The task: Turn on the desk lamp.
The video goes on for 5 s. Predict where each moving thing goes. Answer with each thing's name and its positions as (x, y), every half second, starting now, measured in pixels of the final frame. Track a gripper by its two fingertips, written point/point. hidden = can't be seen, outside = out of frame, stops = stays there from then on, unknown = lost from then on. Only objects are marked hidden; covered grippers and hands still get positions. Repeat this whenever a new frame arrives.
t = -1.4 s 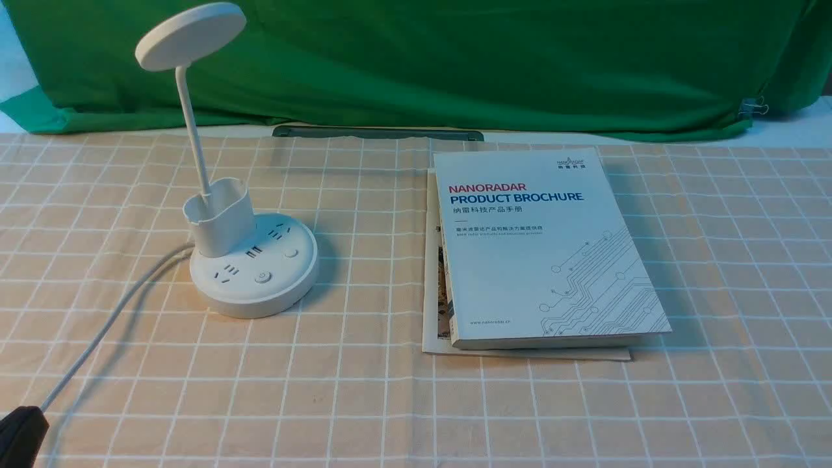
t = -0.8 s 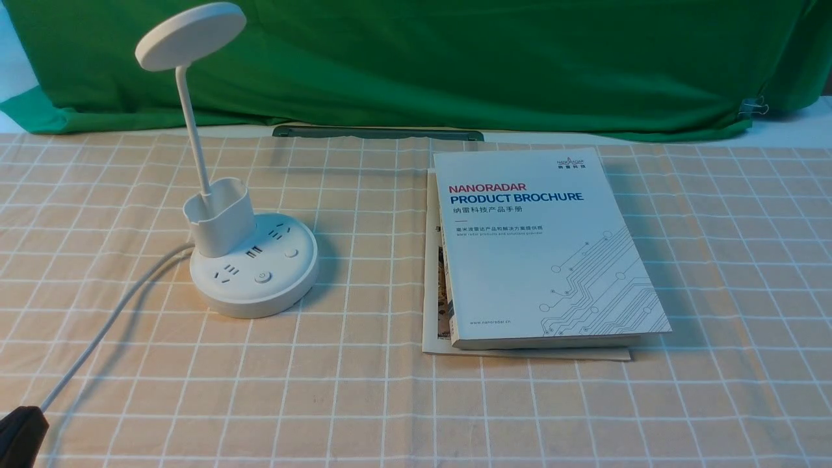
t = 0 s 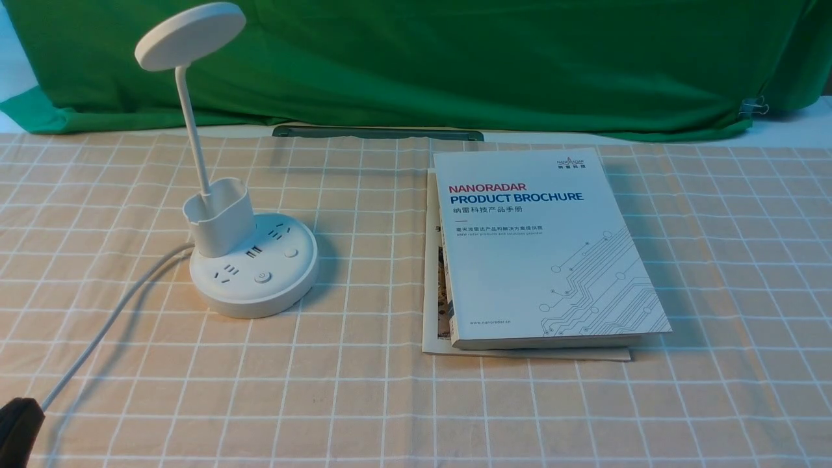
robot's left gripper: (43, 405)/(43, 405) outside outside (203, 356)/(203, 356) (331, 401)/(331, 401) (312, 250)/(312, 250) (300, 227)/(300, 227) (300, 242)/(300, 242) (324, 190)/(324, 190) (350, 209)/(350, 210) (271, 156)/(272, 156)

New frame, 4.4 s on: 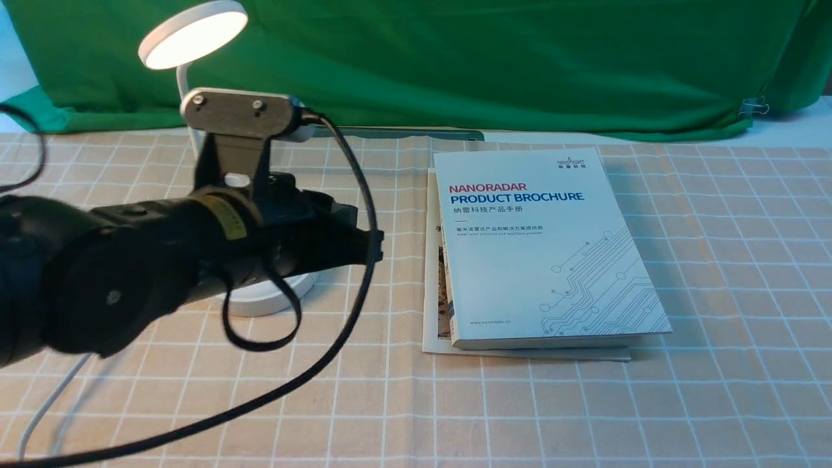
robot's left gripper: (362, 216)/(362, 216) (288, 163)/(288, 163) (203, 139)/(203, 139) (160, 126)/(160, 126) outside outside outside (32, 396)/(32, 396) (60, 412)/(60, 412) stops

